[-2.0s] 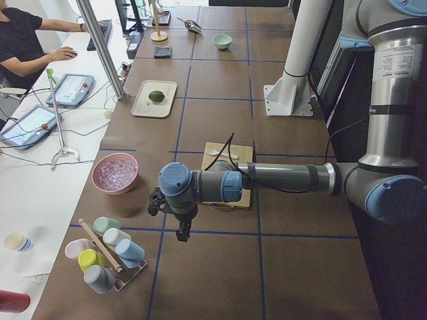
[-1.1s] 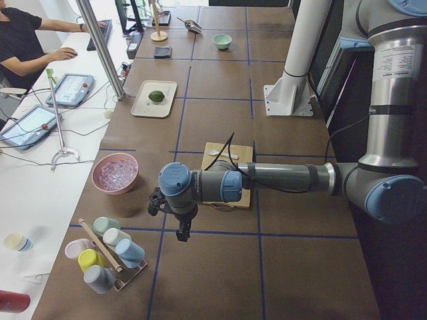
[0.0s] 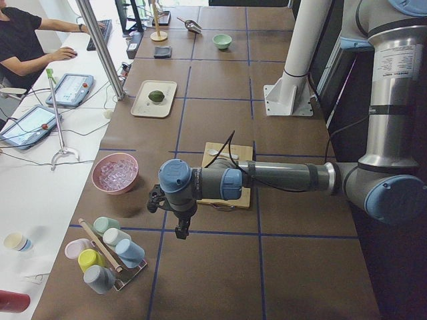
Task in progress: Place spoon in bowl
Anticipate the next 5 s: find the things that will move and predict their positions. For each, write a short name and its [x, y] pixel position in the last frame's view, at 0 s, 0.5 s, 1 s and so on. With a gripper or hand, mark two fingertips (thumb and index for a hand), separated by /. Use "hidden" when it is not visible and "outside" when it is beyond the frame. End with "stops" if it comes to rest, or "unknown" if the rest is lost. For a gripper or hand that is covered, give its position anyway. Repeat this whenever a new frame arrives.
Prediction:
light green bowl: [222, 41] [222, 41] [222, 41] [222, 41] [222, 41] [222, 41] [222, 41] [217, 43] [213, 45] [213, 57] [216, 78]
hand on the left: [69, 49]/[77, 53] [69, 48]/[77, 53] [69, 48]/[77, 53] [69, 48]/[77, 52] [69, 48]/[77, 52] [69, 48]/[77, 52] [69, 47]/[77, 52] [69, 48]/[77, 52] [69, 48]/[77, 52] [64, 47]/[71, 50] [56, 45]/[62, 47]
hand on the right: [97, 30]/[104, 28] [93, 35]/[99, 33] [88, 40]/[94, 37] [86, 43]/[91, 40] [86, 43]/[91, 40] [69, 31]/[73, 27] [47, 15]/[49, 11] [29, 14]/[30, 9] [11, 13]/[10, 6] [18, 26]/[18, 21] [46, 50]/[49, 50]
robot's right gripper: [213, 4]/outside [215, 13]/[216, 8] [219, 30]/[220, 25] [223, 38]/[224, 31] [223, 40]/[225, 33] [224, 40]/[225, 36] [224, 39]/[224, 38] [222, 34]/[222, 33] [214, 36]/[214, 35] [215, 55]/[216, 55] [219, 75]/[219, 75]

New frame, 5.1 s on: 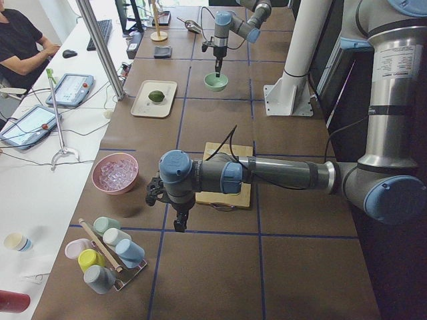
light green bowl: [216, 81] [217, 86] [218, 90] [218, 92] stops
hand on the left: [55, 45]/[60, 47] [53, 44]/[58, 47] [51, 44]/[56, 47] [51, 43]/[56, 46] [51, 43]/[56, 46] [51, 43]/[57, 46] [55, 44]/[61, 48] [64, 46]/[71, 51] [69, 48]/[76, 53] stops
robot's left gripper: [184, 228]/[190, 204] [184, 227]/[190, 204] [183, 227]/[189, 204] [183, 227]/[189, 204] [182, 225]/[189, 202] [178, 199]/[186, 178] [197, 163]/[202, 144] [213, 151]/[215, 135] [221, 151]/[221, 137] [219, 158]/[219, 144] [220, 160]/[221, 147]
robot's right gripper: [218, 78]/[219, 77] [218, 85]/[218, 85] [221, 87]/[221, 87] [221, 89]/[222, 85] [220, 88]/[222, 81] [219, 84]/[220, 79] [212, 77]/[215, 71] [202, 58]/[206, 52] [201, 42]/[202, 35] [200, 34]/[200, 27] [200, 32]/[200, 26]

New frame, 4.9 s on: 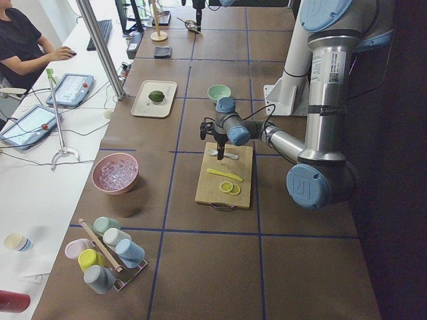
white plastic spoon: [222, 154] [222, 154] [224, 150] [225, 146] [227, 141] [226, 115] [226, 90] [226, 84] [226, 87] [225, 91] [224, 95]
robot's left gripper: [220, 160]/[220, 146] [221, 160]/[221, 148] [221, 158]/[221, 153] [224, 154]/[224, 152] [226, 144]/[226, 142] [221, 111]/[221, 109] [225, 89]/[224, 88] [227, 88]/[226, 86] [227, 89]/[226, 86] [228, 92]/[224, 81] [220, 95]/[217, 84]
robot's right gripper: [200, 32]/[200, 26] [199, 32]/[200, 25] [199, 31]/[199, 25] [198, 31]/[199, 24] [197, 29]/[198, 23] [199, 24]/[200, 18] [205, 12]/[204, 6] [206, 9]/[205, 4] stops

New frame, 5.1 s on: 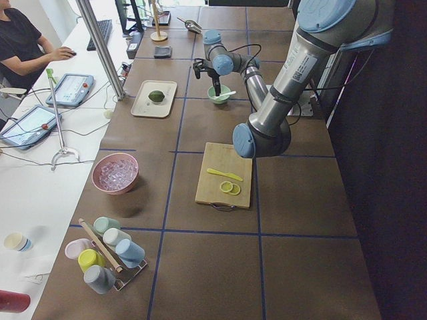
robot's left gripper: [218, 97]/[215, 85] [206, 116]/[206, 102] [195, 153]/[199, 137] [181, 202]/[189, 183] [187, 232]/[195, 209] [194, 239]/[201, 215] [195, 241]/[202, 216] [195, 243]/[199, 218] stops
robot's right gripper: [207, 6]/[207, 2] outside outside stops

